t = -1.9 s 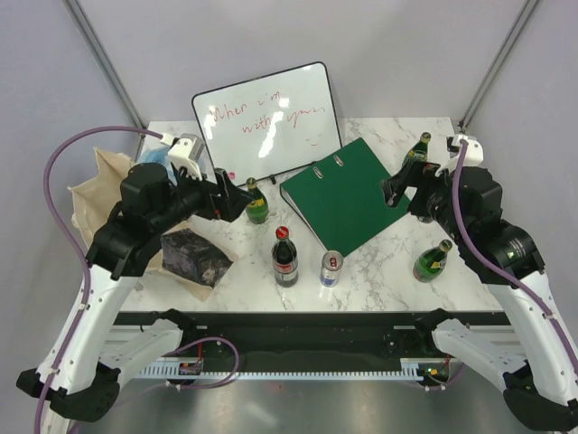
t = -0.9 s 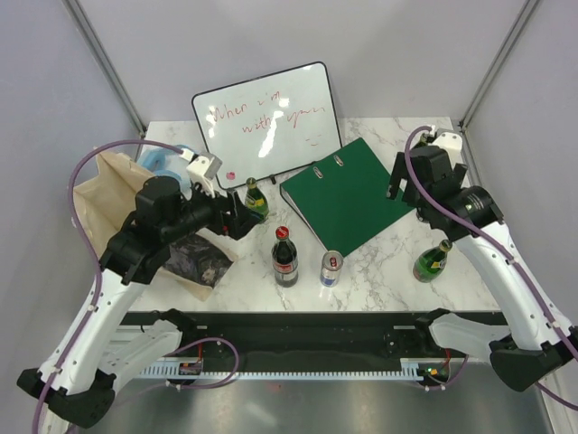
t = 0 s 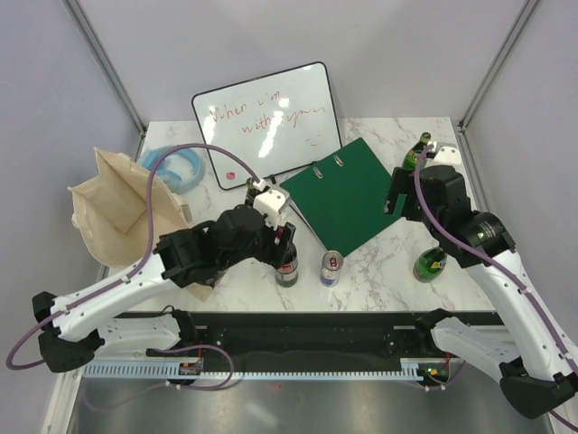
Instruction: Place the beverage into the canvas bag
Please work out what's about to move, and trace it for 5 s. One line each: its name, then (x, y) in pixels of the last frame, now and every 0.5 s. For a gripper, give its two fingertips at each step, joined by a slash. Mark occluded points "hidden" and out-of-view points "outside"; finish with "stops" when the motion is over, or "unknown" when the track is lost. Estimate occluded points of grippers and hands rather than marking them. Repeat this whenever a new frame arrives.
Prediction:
cola bottle with red cap: (284, 258) (284, 258) (285, 258) (285, 258) (281, 259) hidden hidden (111, 152) (130, 201) (139, 220) hidden
robot's left gripper: (270, 231)/(294, 247) (268, 245)/(294, 262) (279, 241)/(303, 256) (279, 245)/(302, 259) (278, 246)/(297, 258) (266, 192)/(290, 204) (144, 127)/(179, 128) (80, 148)/(116, 139) (108, 185)/(135, 176) (115, 200)/(139, 189) (127, 207)/(148, 196)
robot's right gripper: (389, 196)/(425, 200) (388, 197)/(423, 201) (387, 197)/(422, 201) (387, 197)/(422, 200) (386, 198)/(421, 201) (384, 198)/(419, 200) (377, 198)/(410, 199) (375, 203)/(408, 201) (375, 207)/(407, 205) stops

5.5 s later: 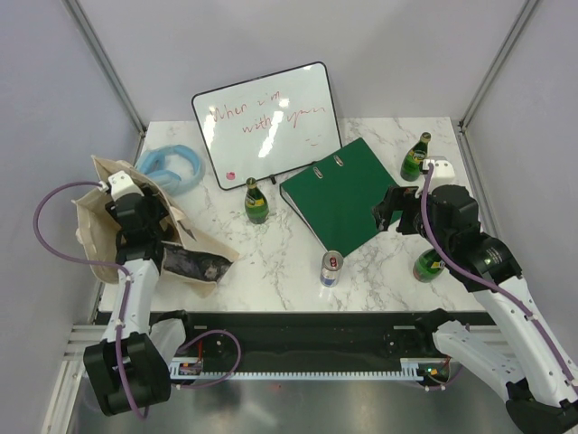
robot's left gripper: (132, 211)/(152, 200) (135, 213)/(154, 202) (134, 216)/(155, 204) (109, 184)/(136, 169) (95, 160)/(125, 145) (193, 142)/(226, 143) (233, 184)/(262, 188) (244, 190)/(266, 191) (246, 193)/(266, 193) (251, 187)/(261, 187) (250, 187)/(260, 188)

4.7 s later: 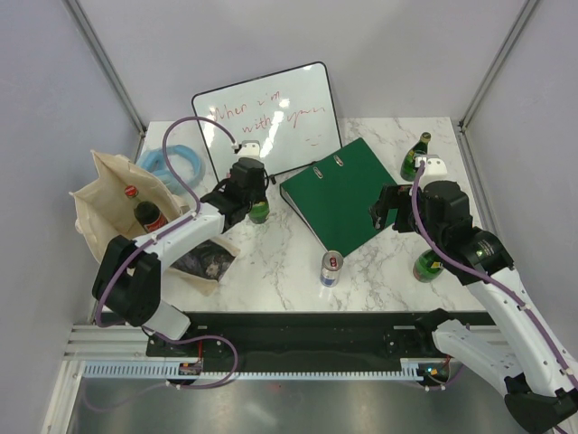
green glass bottle: (256, 202) (253, 205) (242, 195) (208, 175) (141, 188) (142, 207) (151, 213) (159, 220) (162, 226) hidden hidden
robot's left gripper: (251, 187)/(261, 187) (247, 192)/(257, 193) (241, 184)/(251, 186) (198, 146)/(212, 147) (123, 158)/(140, 158) (138, 175)/(153, 174) (145, 195)/(158, 193) (153, 210)/(164, 207) (150, 210)/(161, 206) (157, 217)/(167, 214) (163, 224)/(172, 220)

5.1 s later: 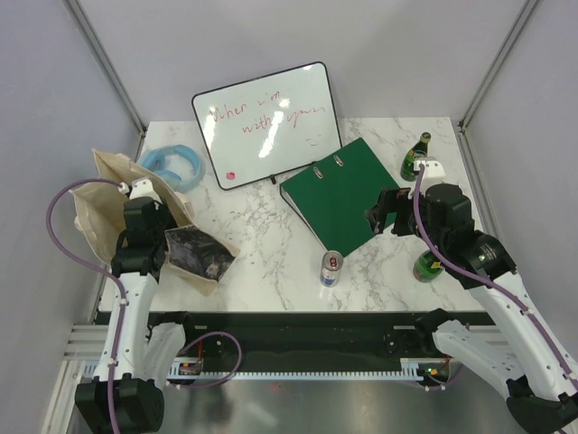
robot's left gripper: (163, 225)/(173, 221) (168, 228)/(177, 224) (166, 227)/(178, 221) (160, 221)/(177, 213) (140, 208)/(171, 193) (132, 157)/(166, 148) (254, 172)/(279, 188) (300, 203)/(320, 226) (315, 203)/(332, 227) (400, 215)/(410, 238) (378, 218)/(392, 240)
robot's right gripper: (368, 212)/(399, 208) (367, 212)/(399, 208) (367, 212)/(399, 208) (367, 211)/(398, 207) (366, 210)/(397, 207) (370, 189)/(404, 189) (409, 168)/(444, 177) (446, 198)/(478, 221) (452, 188)/(486, 212) (479, 146)/(515, 162) (445, 202)/(473, 227)

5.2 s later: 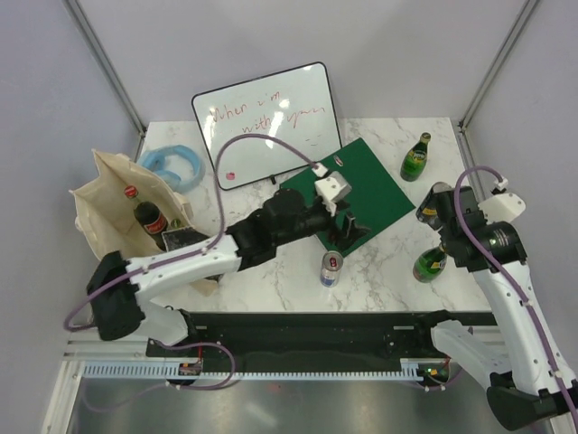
green glass bottle: (432, 262) (432, 262) (432, 262) (431, 262) (423, 261) (385, 241) (324, 224) (288, 229) (282, 239) stops
robot's left gripper: (352, 205)/(370, 229) (304, 202)/(328, 224) (291, 202)/(317, 223) (290, 203)/(316, 224) (287, 204)/(313, 224) (272, 209)/(299, 228) (238, 202)/(267, 220) (216, 198)/(247, 214) (213, 197)/(244, 212) (233, 197)/(266, 213) (271, 221)/(296, 231)
robot's right gripper: (447, 224)/(472, 248) (438, 233)/(460, 254) (434, 244)/(451, 257) (439, 245)/(452, 254) (431, 242)/(441, 247) (391, 222)/(401, 222) (329, 197)/(338, 194) (277, 216)/(285, 211) (276, 229)/(285, 223) (295, 179)/(326, 172) (374, 171)/(404, 173)

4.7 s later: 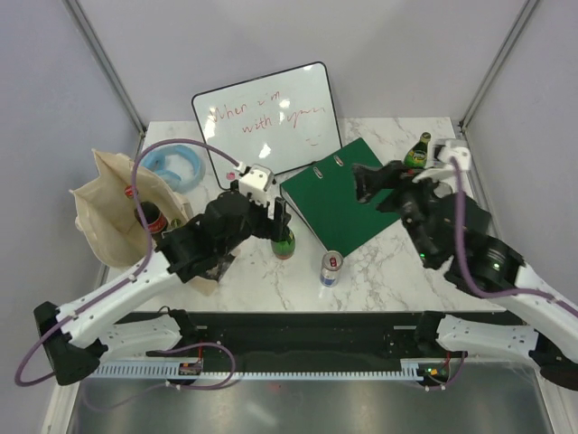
green glass bottle: (283, 239) (283, 239) (284, 239) (282, 241) (275, 244) (250, 192) (174, 188) (148, 181) (134, 191) (129, 203) (126, 212)
robot's left gripper: (263, 204)/(290, 216) (277, 223)/(300, 233) (281, 220)/(296, 225) (283, 219)/(293, 223) (274, 223)/(284, 227) (240, 166)/(252, 171) (173, 150)/(188, 154) (139, 140)/(155, 142) (121, 151)/(136, 151) (106, 178)/(119, 174) (105, 189)/(117, 185)
robot's right gripper: (353, 164)/(384, 165) (371, 176)/(402, 177) (377, 179)/(408, 180) (374, 180)/(406, 180) (372, 181)/(404, 181) (361, 183)/(394, 182) (358, 185)/(390, 183) (363, 184)/(395, 182) (367, 186)/(398, 184) (375, 187)/(406, 184) (375, 188)/(407, 185)

